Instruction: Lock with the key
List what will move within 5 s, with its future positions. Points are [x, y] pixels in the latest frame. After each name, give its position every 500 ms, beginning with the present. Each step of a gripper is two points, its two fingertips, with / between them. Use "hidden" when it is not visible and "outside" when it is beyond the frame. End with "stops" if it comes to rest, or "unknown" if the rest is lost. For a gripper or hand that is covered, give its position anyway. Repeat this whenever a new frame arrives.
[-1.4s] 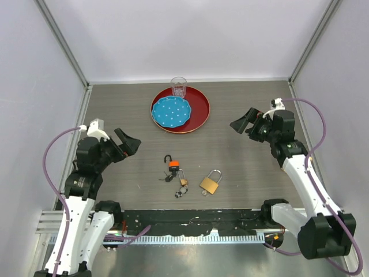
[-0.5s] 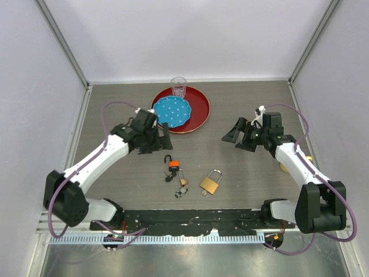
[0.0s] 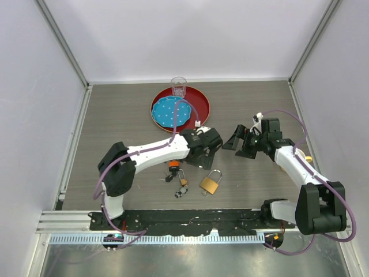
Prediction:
orange padlock: [172, 164] [173, 164] [174, 164] [175, 164] [176, 163] [176, 162] [173, 159] [178, 151] [186, 151] stops
black-headed keys on ring: [170, 177] [171, 176] [172, 176] [172, 175] [173, 175] [173, 175] [171, 172] [173, 166] [179, 168] stops
robot's left gripper: [183, 161]/[203, 166] [171, 169]/[191, 173] [164, 167]/[182, 167] [172, 167]/[184, 166] [169, 167]/[185, 165] [172, 164]/[180, 163] [167, 158]/[176, 159] [172, 147]/[181, 149] [183, 156]/[190, 159] stops
robot's right gripper: [223, 147]/[236, 154] [223, 151]/[236, 157] [222, 152]/[234, 159] [221, 153]/[234, 160] [221, 153]/[234, 160] [220, 154]/[233, 160] [214, 147]/[227, 152] [198, 133]/[206, 135] [186, 135]/[189, 134] [188, 136]/[186, 139] [190, 145]/[190, 145]

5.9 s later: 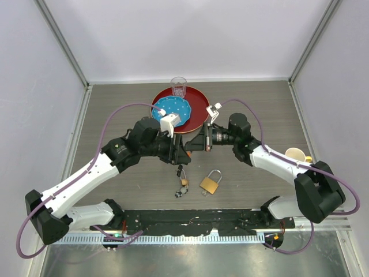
orange padlock: [187, 152] [189, 146] [192, 141] [195, 139] [198, 135] [196, 135] [191, 138] [197, 153] [201, 154] [201, 152] [200, 144]
black-headed keys on ring: [179, 171] [178, 161] [179, 153] [185, 151] [188, 150] [185, 149] [177, 151] [179, 163] [182, 163] [182, 161] hidden
robot's left gripper: [183, 156]/[190, 159] [176, 144]/[193, 150] [176, 135]/[194, 140] [192, 137]/[204, 142] [197, 139]/[201, 141] [193, 139]/[198, 141] [185, 142]/[190, 144] [193, 158]/[196, 161] [197, 156]/[200, 159] [197, 153]/[200, 156] [193, 139]/[200, 145]
robot's right gripper: [184, 148]/[184, 148] [190, 141]/[191, 142] [195, 137]/[195, 137] [199, 133]/[199, 134] [201, 130]/[201, 131] [200, 128]/[201, 134] [205, 129]/[212, 132] [204, 143]/[205, 138] [202, 151]/[202, 148] [202, 148]/[202, 147] [203, 141]/[203, 141]

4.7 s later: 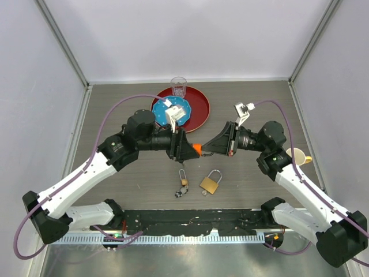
orange padlock: [200, 150] [201, 140] [202, 138] [202, 138] [196, 144] [188, 144] [181, 144] [182, 144] [182, 144] [181, 142] [179, 141]
black-headed keys on ring: [182, 160] hidden hidden hidden [180, 153] [173, 154] [167, 155] [167, 154] [166, 154] [165, 152] [163, 151]
robot's left gripper: [195, 150]/[199, 154] [193, 136]/[201, 143] [199, 138]/[201, 141] [199, 136]/[202, 138] [189, 143]/[193, 143] [175, 141]/[177, 141] [177, 144]/[179, 144] [178, 145]/[180, 145] [178, 144]/[179, 144] [178, 143]/[179, 143] [178, 141]/[179, 141]
robot's right gripper: [202, 146]/[202, 146] [204, 137]/[204, 137] [205, 136]/[204, 136] [205, 133]/[205, 133] [202, 138]/[210, 138] [200, 140]/[204, 139] [193, 144]/[194, 142] [192, 142]/[192, 141] [191, 141]/[191, 141] [190, 140]/[190, 140] [185, 139]/[185, 139]

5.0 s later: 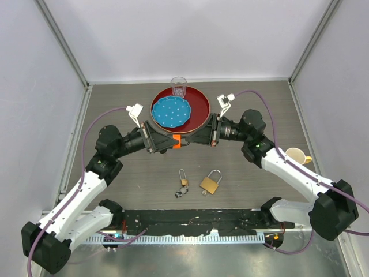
orange padlock: [179, 141] [177, 139] [177, 139] [178, 144] [177, 140] [174, 134] [173, 131] [172, 129] [171, 133] [176, 137] [180, 140]
black-headed keys on ring: [163, 151] [163, 150] [163, 151] [165, 157] [165, 153] [165, 149] [164, 147] [161, 145] [158, 151] [164, 154] [171, 158]
robot's left gripper: [178, 141]/[179, 141] [176, 138]/[177, 138] [175, 140]/[177, 140] [175, 145]/[178, 145] [176, 141]/[178, 140] [172, 135]/[174, 134] [171, 131]/[172, 130] [170, 129]/[171, 128] [161, 134]/[169, 131] [162, 137]/[177, 139] [180, 148]/[187, 152]
robot's right gripper: [185, 140]/[185, 139] [181, 136]/[181, 136] [181, 137]/[181, 137] [181, 138]/[187, 134] [197, 129]/[203, 133] [189, 127]/[192, 132] [175, 123]/[176, 126] [173, 122]/[173, 123] [173, 125]/[174, 125] [178, 134]/[179, 133] [179, 140]/[180, 139]

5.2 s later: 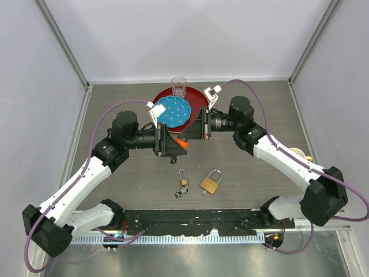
orange padlock: [182, 142] [182, 140] [180, 135] [180, 131] [180, 131] [181, 131] [182, 131] [182, 128] [182, 126] [182, 126] [186, 119]
black-headed keys on ring: [174, 159] [176, 161] [175, 154] [177, 151] [178, 152] [179, 152] [179, 151] [180, 150] [180, 149] [180, 149] [180, 160]
robot's left gripper: [184, 150]/[187, 152] [185, 147]/[187, 148] [184, 142]/[185, 143] [186, 138]/[187, 138] [186, 138]/[188, 138] [185, 137]/[189, 137] [175, 137]/[182, 142] [181, 144]/[184, 147] [182, 148]/[182, 148] [180, 149]/[180, 149] [181, 157]/[181, 157]
robot's right gripper: [179, 136]/[179, 136] [183, 127]/[186, 126] [196, 117]/[198, 118] [181, 117]/[182, 117] [174, 121]/[174, 121] [173, 123]/[174, 123] [175, 119]/[175, 119] [175, 116]/[175, 116] [176, 114]/[176, 114] [177, 114]/[177, 114] [180, 109]/[180, 110]

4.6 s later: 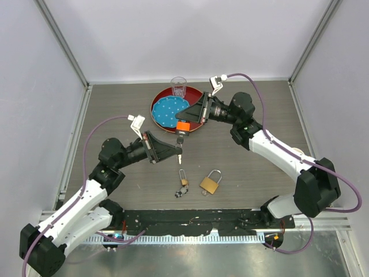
orange padlock: [183, 126] [187, 120] [192, 130] [187, 149] [172, 162] [163, 163] stops
black-headed keys on ring: [179, 149] [180, 162] [179, 166] [172, 168] [156, 169] [148, 170] [148, 168] [148, 167] [150, 165] stops
robot's left gripper: [179, 149]/[180, 150] [182, 161]/[182, 161] [181, 161]/[181, 161] [174, 165]/[174, 165] [152, 165]/[153, 165] [148, 168]/[148, 168] [146, 170]/[147, 170] [147, 166]/[148, 165] [149, 162]/[150, 162] [148, 162]/[155, 159] [147, 155]/[157, 150]
robot's right gripper: [177, 114]/[177, 114] [183, 103]/[183, 104] [186, 108]/[187, 109] [186, 140]/[187, 141] [167, 159]/[168, 159] [155, 158]/[156, 158] [152, 156]/[158, 157] [155, 154]/[164, 154] [157, 153]/[167, 153] [163, 151]/[173, 151] [168, 160]/[178, 160]

